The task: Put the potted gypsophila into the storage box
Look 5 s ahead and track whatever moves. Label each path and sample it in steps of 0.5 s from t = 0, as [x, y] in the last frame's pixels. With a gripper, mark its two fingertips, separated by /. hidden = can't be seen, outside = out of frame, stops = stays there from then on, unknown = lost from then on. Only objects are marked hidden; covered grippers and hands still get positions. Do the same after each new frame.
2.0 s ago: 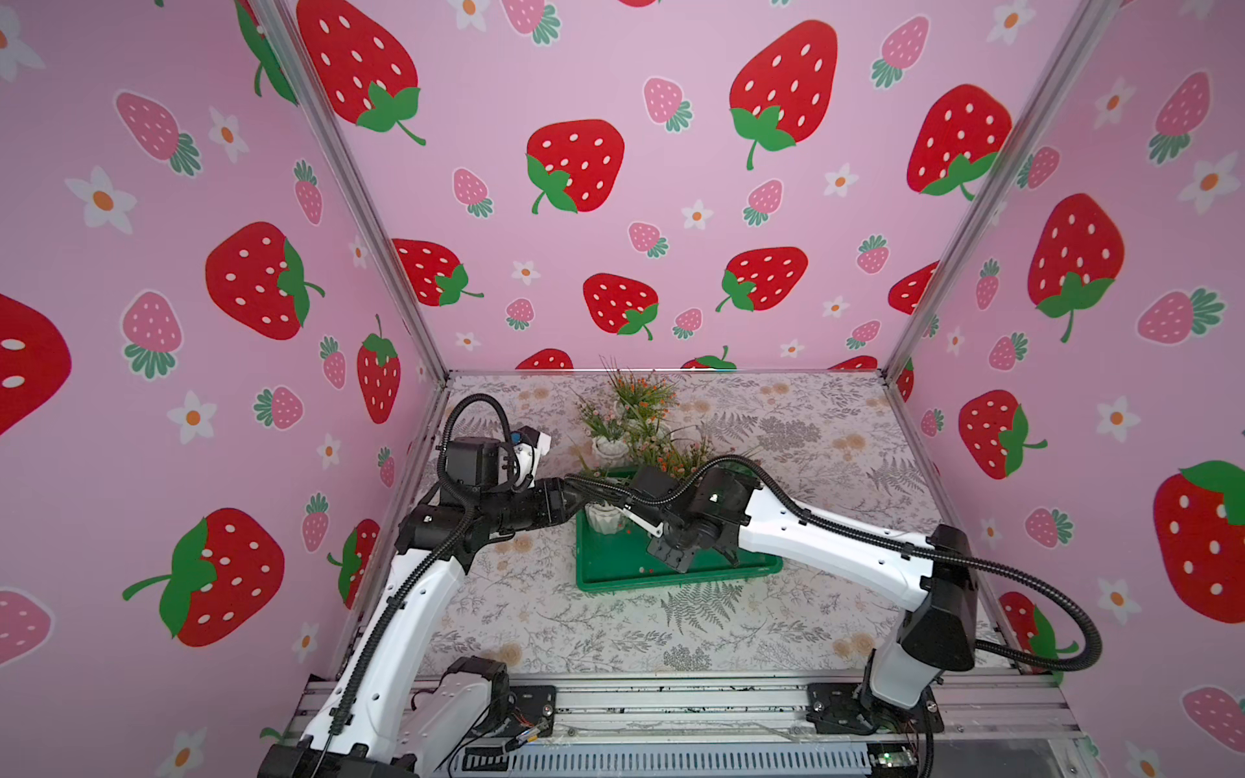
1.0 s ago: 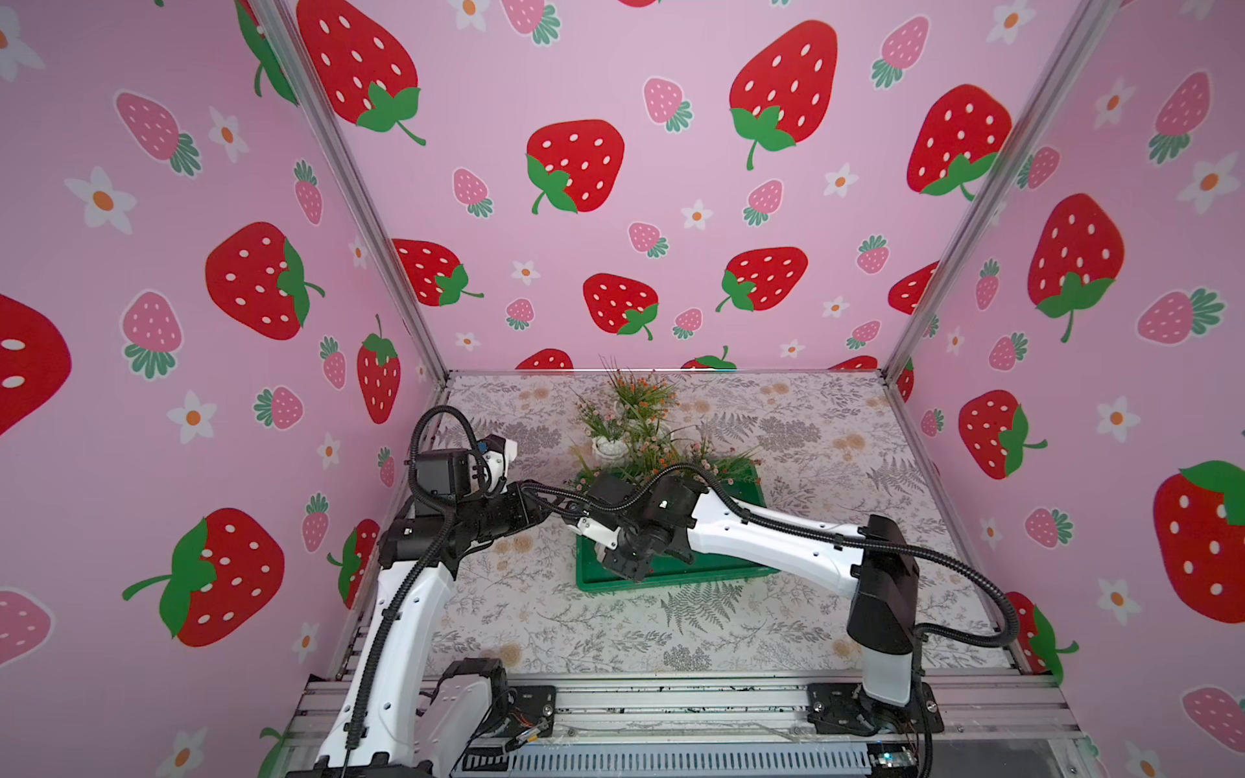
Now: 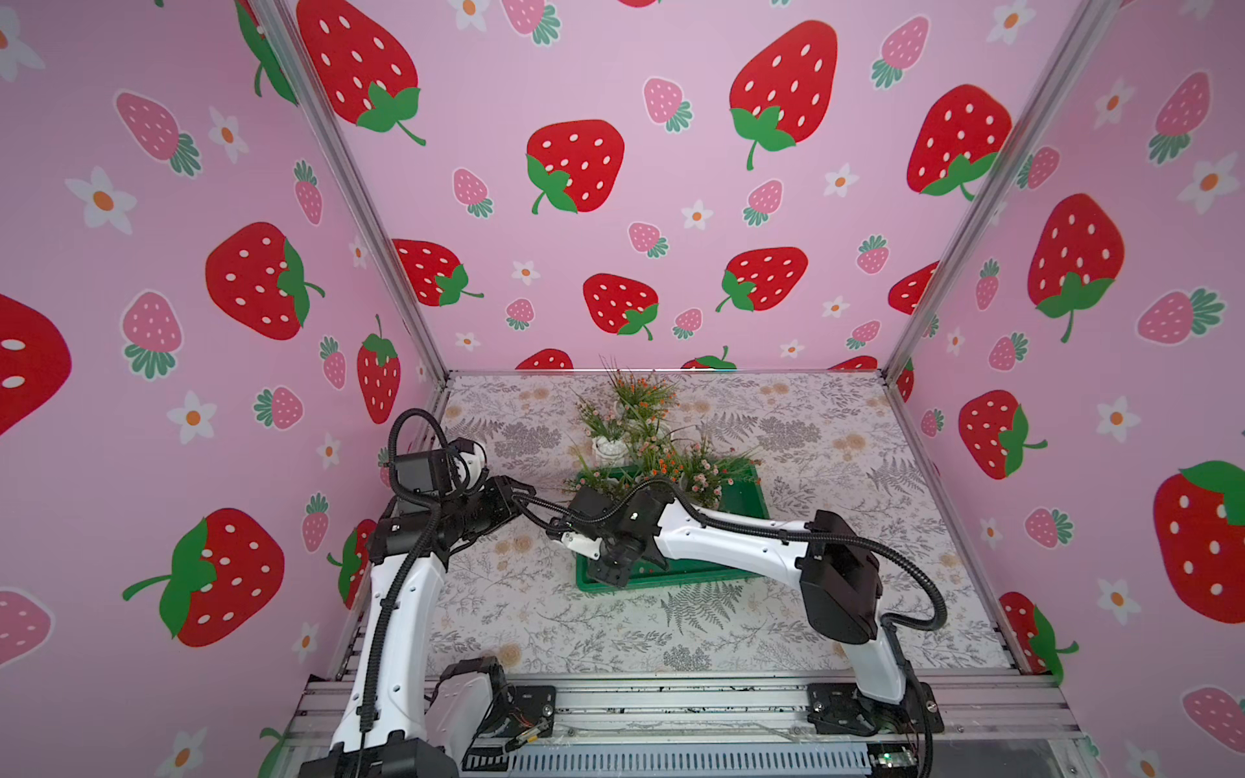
green storage box: [675, 527] [675, 527] [675, 527] [675, 527] [675, 527] [675, 527] [675, 527] [709, 532] [756, 538] [773, 526] [782, 519]
pink gypsophila in white pot: [607, 537] [607, 537] [607, 537] [607, 537] [607, 537] [607, 537] [607, 537] [641, 530] [686, 516] [705, 490] [716, 471]
green gypsophila in white pot: [601, 492] [601, 492] [601, 492] [601, 492] [601, 492] [601, 492] [601, 492] [641, 490] [698, 481] [722, 459] [737, 442]
orange gypsophila in white pot: [654, 488] [654, 488] [654, 488] [654, 488] [654, 488] [654, 488] [654, 488] [694, 490] [749, 490] [769, 477] [782, 463]
pink gypsophila in white pot: [700, 484] [700, 484] [700, 484] [700, 484] [700, 484] [700, 484] [700, 484] [741, 496] [796, 507] [816, 499] [823, 488]
robot's left gripper: [521, 500]/[534, 491] [519, 500]/[533, 491] [520, 505]/[535, 495] [531, 520]/[543, 508] [550, 530]/[561, 518] [553, 525]/[562, 515] [558, 523]/[567, 513] [566, 520]/[575, 511] [570, 520]/[579, 512] [576, 522]/[586, 513] [583, 522]/[592, 513]
robot's right gripper: [602, 566]/[604, 560] [593, 571]/[599, 553] [640, 541]/[651, 518] [759, 490]/[779, 488] [759, 505]/[774, 505] [759, 513]/[767, 513] [761, 513]/[767, 514] [804, 538]/[811, 540] [853, 558]/[859, 562] [861, 554]/[866, 560] [861, 546]/[866, 553]

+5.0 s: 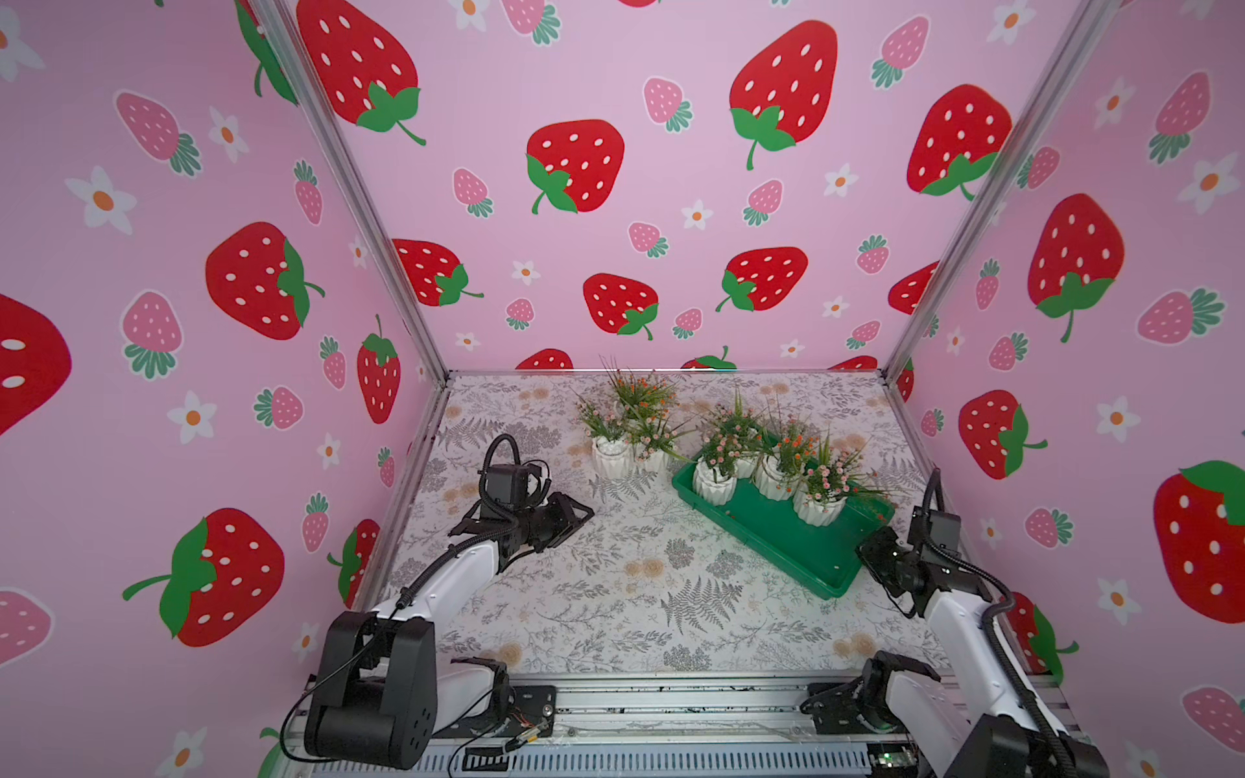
pink gypsophila in white pot: [609, 440] [609, 440] [609, 440] [609, 440] [609, 440] [610, 441] [611, 443] [615, 450] [615, 458] [619, 466] [655, 475]
robot's left gripper: [583, 522]/[592, 513] [582, 504]/[591, 495] [576, 451]/[585, 440] [589, 446]/[599, 438] [590, 452]/[601, 445] [594, 451]/[602, 446] [596, 447]/[599, 446] [597, 453]/[600, 452] [598, 462]/[601, 461] [599, 470]/[602, 469] [620, 475]/[623, 475]
robot's right gripper: [861, 546]/[866, 553] [884, 523]/[899, 542] [753, 459]/[771, 458] [717, 466]/[734, 460] [718, 466]/[735, 459] [719, 467]/[736, 461] [723, 465]/[739, 459] [730, 466]/[746, 460] [742, 463]/[757, 460] [746, 462]/[761, 459] [777, 455]/[793, 454]

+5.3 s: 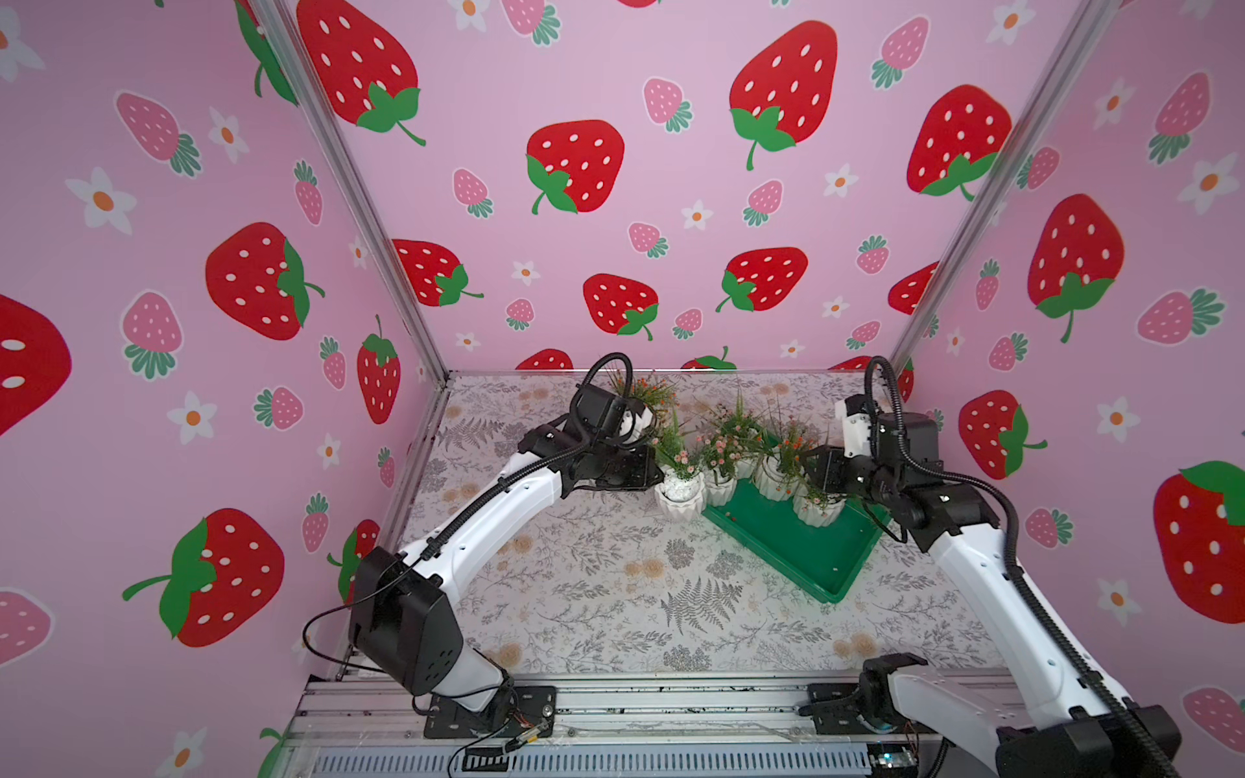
pink gypsophila in white pot: [679, 480] [753, 477] [759, 482] stops
robot's left gripper: [659, 478]/[663, 478] [731, 468]/[735, 468] [742, 475]/[746, 476] [743, 479]/[746, 480] [742, 482]/[746, 482] [742, 483]/[745, 484] [739, 473]/[752, 476] [719, 451]/[734, 454] [621, 439]/[636, 435] [609, 442]/[622, 435] [632, 431]/[643, 425]
robot's right gripper: [801, 456]/[817, 458] [810, 464]/[826, 467] [814, 466]/[829, 469] [815, 472]/[830, 475] [816, 474]/[831, 477] [815, 475]/[831, 478] [815, 475]/[831, 478] [814, 474]/[830, 477] [803, 474]/[818, 477] [787, 473]/[803, 474] [787, 473]/[803, 475]

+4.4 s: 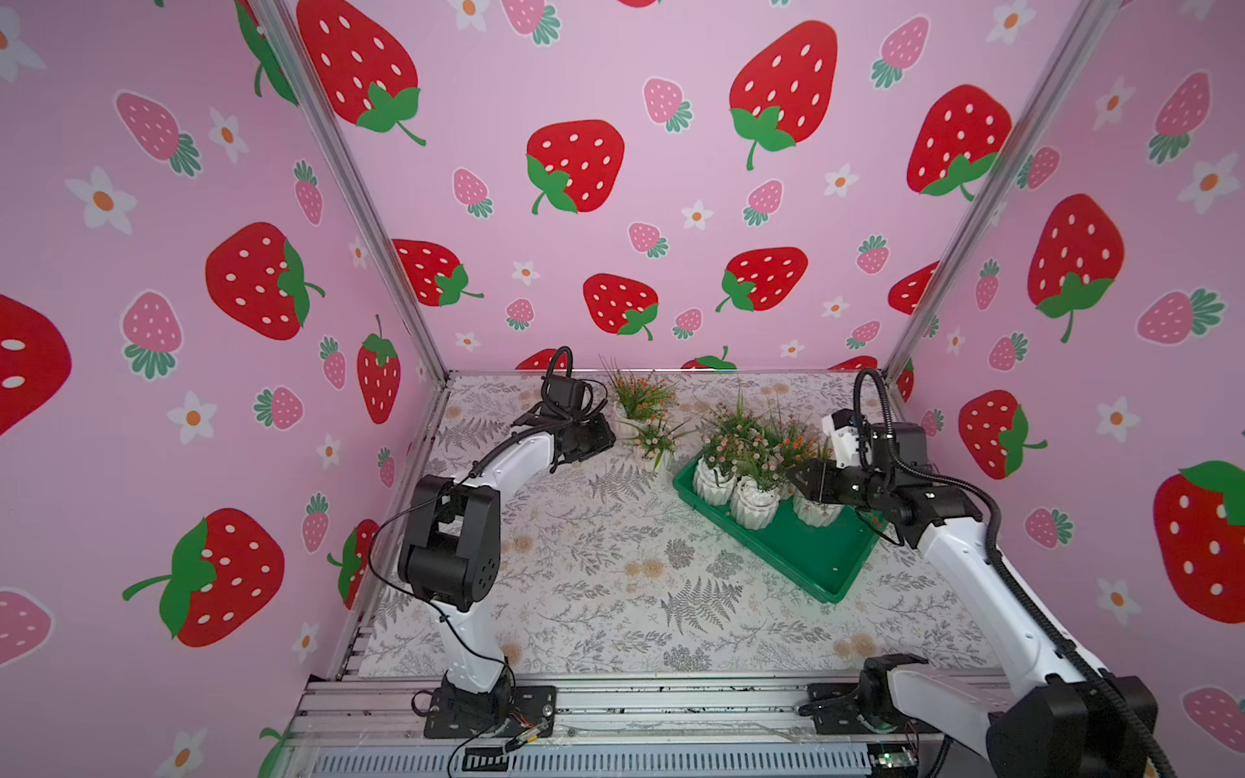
pale gypsophila in white pot: [652, 445] [652, 445] [652, 445] [652, 445] [652, 447] [653, 456] [657, 461] [673, 470] [713, 484] [759, 502] [784, 515]
robot's left gripper: [603, 444]/[616, 437] [627, 429]/[638, 422] [635, 439]/[644, 435] [636, 435]/[642, 433] [637, 435]/[640, 434] [635, 453]/[638, 452] [633, 449]/[637, 448] [648, 449]/[652, 449] [695, 461]/[699, 461] [743, 480]/[747, 482] [774, 497]/[778, 499]
robot's right gripper: [788, 473]/[803, 474] [788, 473]/[804, 474] [787, 473]/[803, 475] [795, 470]/[812, 472] [801, 474]/[819, 476] [803, 479]/[820, 482] [809, 482]/[826, 485] [815, 487]/[832, 490] [826, 491]/[843, 494] [834, 495]/[851, 500] [841, 494]/[859, 499]

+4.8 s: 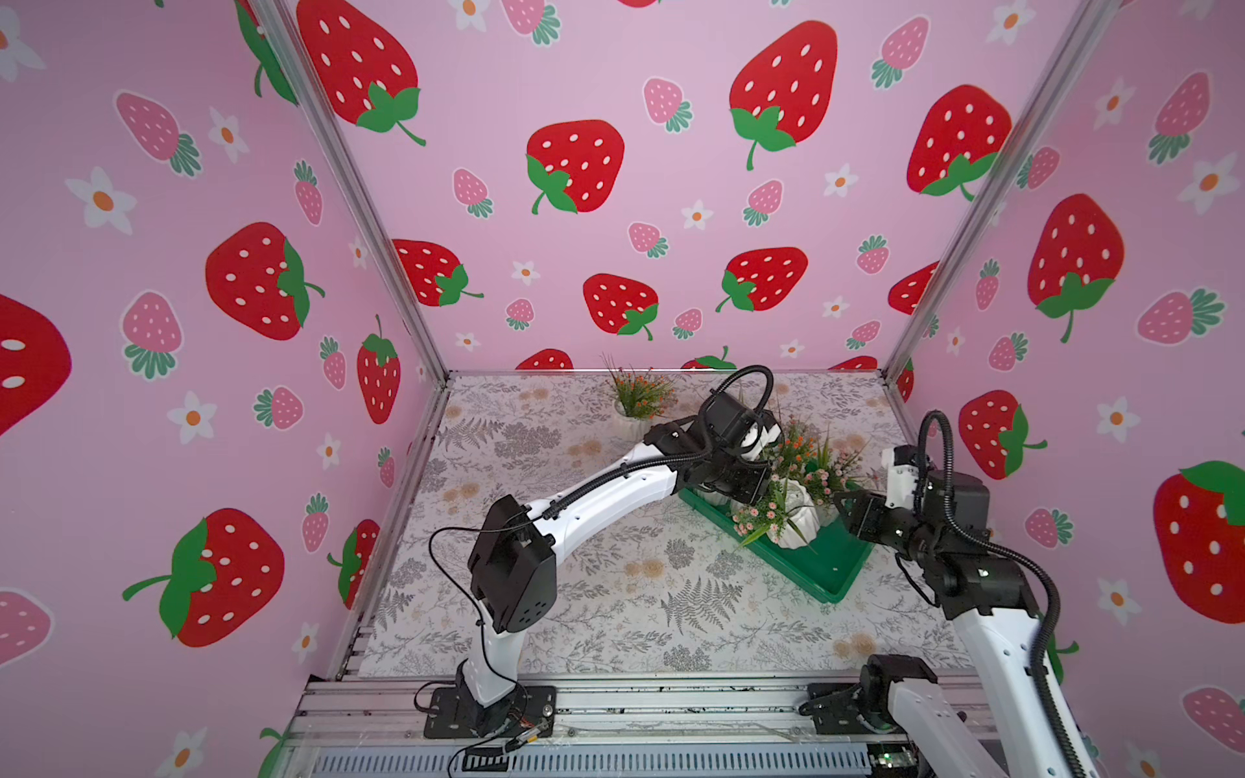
robot's left gripper: [767, 491]/[771, 492] [773, 500]/[776, 502] [780, 493]/[783, 495] [780, 500]/[784, 501] [781, 501]/[784, 502] [782, 505]/[786, 507] [782, 504]/[789, 508] [769, 478]/[778, 483] [682, 480]/[692, 482] [608, 473]/[620, 472] [605, 492]/[616, 488]
robot's right gripper: [836, 497]/[854, 501] [842, 494]/[860, 499] [840, 493]/[857, 499] [839, 493]/[856, 499] [838, 493]/[855, 498] [838, 493]/[855, 498] [840, 493]/[857, 499] [842, 494]/[860, 499] [798, 508]/[817, 505] [726, 521]/[743, 507] [721, 524]/[737, 512]

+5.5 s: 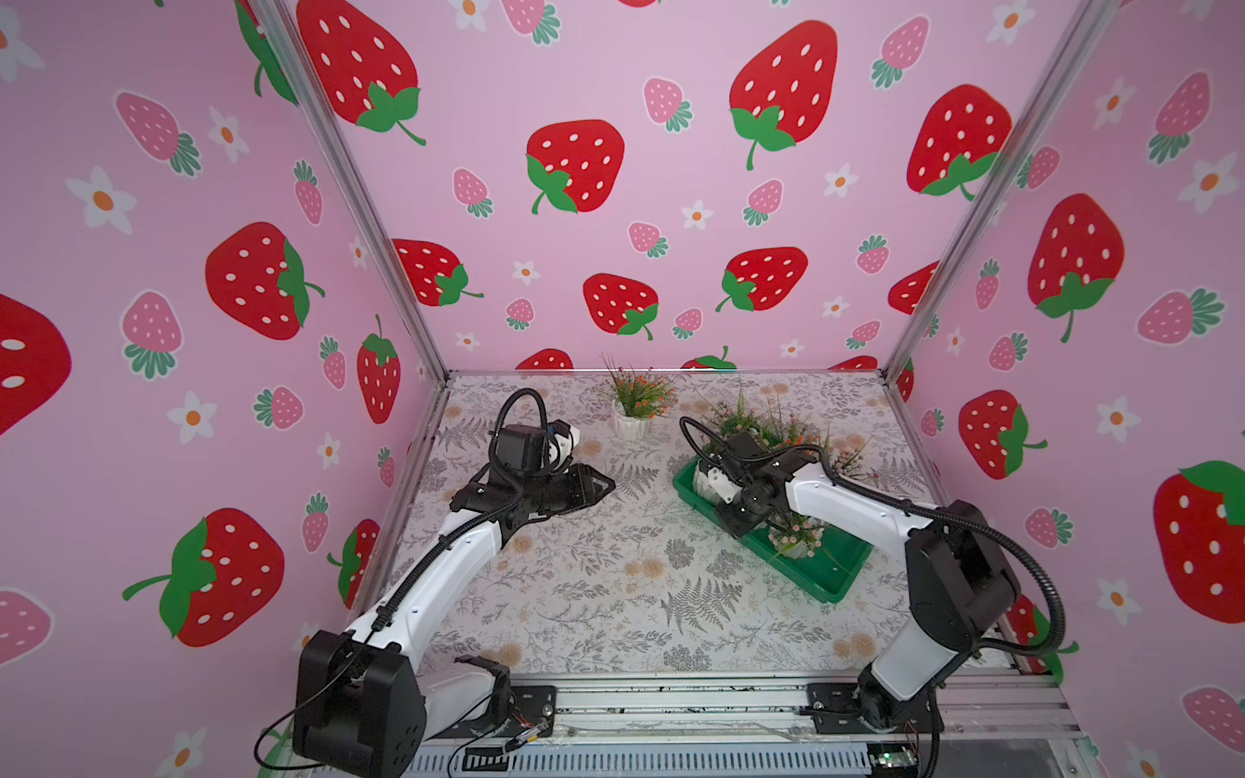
green storage box: [782, 519] [782, 519] [782, 519] [782, 519] [782, 519] [778, 521] [761, 525] [741, 525] stops
pink gypsophila in white pot: [716, 471] [716, 471] hidden [716, 471] [716, 471] [713, 471] [698, 472] [681, 471] stops
green gypsophila in white pot: [737, 442] [737, 442] [737, 442] [737, 442] [737, 442] [736, 442] [726, 442] [712, 442] stops
orange gypsophila in white pot: [782, 463] [782, 463] [782, 463] [782, 463] [782, 463] [780, 464] [768, 469] [751, 473] stops
pink gypsophila in white pot: [823, 488] [823, 488] [823, 488] [823, 488] [823, 488] [820, 492] [803, 504] [784, 513] stops
pink gypsophila in white pot: [755, 490] [755, 490] [755, 490] [755, 490] [755, 490] [750, 491] [731, 495] [712, 498] stops
pale gypsophila in white pot: [796, 529] [796, 529] [796, 529] [796, 529] [796, 529] [789, 532] [761, 539] [735, 541] stops
robot's left gripper: [603, 488]/[613, 484] [601, 487]/[612, 483] [596, 483]/[607, 479] [600, 484]/[611, 480] [603, 485]/[614, 482] [602, 485]/[613, 482] [595, 483]/[607, 479] [585, 475]/[598, 470] [593, 432]/[606, 427] [604, 411]/[617, 406] [608, 408]/[619, 404]
robot's right gripper: [723, 527]/[736, 518] [716, 527]/[725, 520] [673, 530]/[680, 524] [711, 516]/[725, 505] [727, 534]/[740, 523] [728, 532]/[733, 528] [698, 531]/[703, 527] [662, 513]/[673, 505] [730, 457]/[748, 450] [755, 449]/[773, 446] [754, 444]/[771, 443]

